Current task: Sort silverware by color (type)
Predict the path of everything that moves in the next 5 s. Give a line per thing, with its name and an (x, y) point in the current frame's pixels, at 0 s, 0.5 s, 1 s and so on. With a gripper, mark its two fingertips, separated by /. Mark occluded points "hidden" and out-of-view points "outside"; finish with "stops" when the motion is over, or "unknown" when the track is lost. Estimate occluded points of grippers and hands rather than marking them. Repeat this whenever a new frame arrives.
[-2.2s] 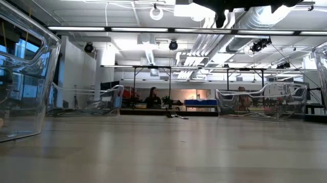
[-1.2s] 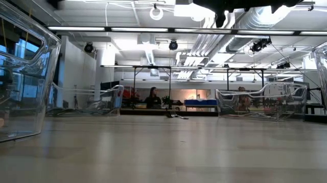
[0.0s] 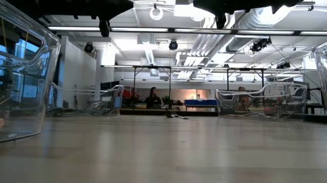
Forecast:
robot's left gripper: (134, 5)/(134, 5) (134, 8)/(134, 8) (134, 8)/(134, 8) (134, 8)/(134, 8) (134, 6)/(134, 6) (134, 6)/(134, 6) (134, 4)/(134, 4) outside outside outside outside
robot's right gripper: (194, 4)/(194, 4) (178, 39)/(182, 48) (166, 91)/(176, 96) (165, 110)/(175, 113) (169, 115)/(171, 115) (169, 116)/(169, 116) (178, 110)/(178, 110) (180, 87)/(180, 87) (192, 66)/(192, 66) (183, 22)/(183, 22) (182, 25)/(182, 29)

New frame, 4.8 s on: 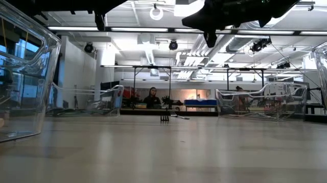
black fork: (165, 118) (165, 118) (165, 118) (167, 119) (169, 119) (174, 119) (188, 95) (183, 48) (181, 21) hidden hidden
robot's left gripper: outside outside outside outside outside outside outside (122, 13)/(122, 13) (146, 7)/(146, 7) (148, 7)/(148, 7) (147, 13)/(147, 13)
robot's right gripper: (183, 22)/(183, 22) (170, 25)/(175, 35) (159, 73)/(171, 78) (162, 109)/(175, 112) (166, 118)/(174, 119) (175, 119)/(175, 119) (178, 94)/(178, 94) (184, 60)/(184, 60) (176, 12)/(176, 12) outside outside

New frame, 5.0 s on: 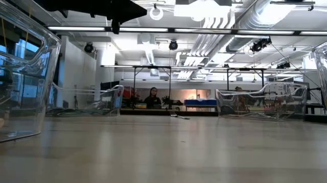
robot's left gripper: (147, 13)/(147, 13) (147, 15)/(147, 15) (146, 16)/(146, 16) (146, 16)/(146, 16) (146, 15)/(146, 15) outside outside outside stops
robot's right gripper: outside outside outside outside outside (194, 14)/(197, 24) outside/(171, 9) (171, 13)/(174, 24) (173, 87)/(182, 89) (176, 118)/(186, 118) (181, 121)/(181, 121)

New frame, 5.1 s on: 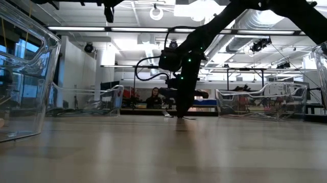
silver fork: (179, 116) (182, 80) (179, 49) (174, 20) hidden hidden hidden hidden hidden hidden hidden
robot's left gripper: outside outside (142, 3)/(142, 3) outside (144, 3)/(144, 3) (144, 7)/(144, 7) (144, 8)/(144, 8) (143, 10)/(143, 10) (143, 10)/(143, 10) (141, 7)/(141, 7) outside
robot's right gripper: (181, 119)/(181, 119) (185, 103)/(185, 103) (170, 11)/(170, 11) (168, 4)/(168, 4) outside outside outside outside outside outside outside/(213, 19)

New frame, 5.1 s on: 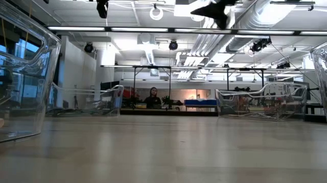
robot's left gripper: outside outside outside (104, 7)/(104, 7) (91, 29)/(91, 29) (89, 23)/(89, 23) (90, 27)/(90, 27) stops
robot's right gripper: outside/(193, 14) outside outside outside outside outside outside outside outside (264, 13)/(264, 13) (262, 44)/(262, 44)

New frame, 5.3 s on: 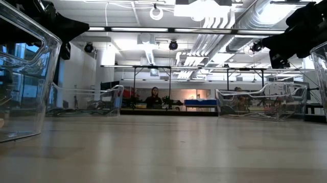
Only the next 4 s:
robot's left gripper: (90, 27)/(90, 27) (90, 27)/(90, 27) (86, 23)/(86, 23) (81, 25)/(81, 25) (77, 36)/(77, 35) stops

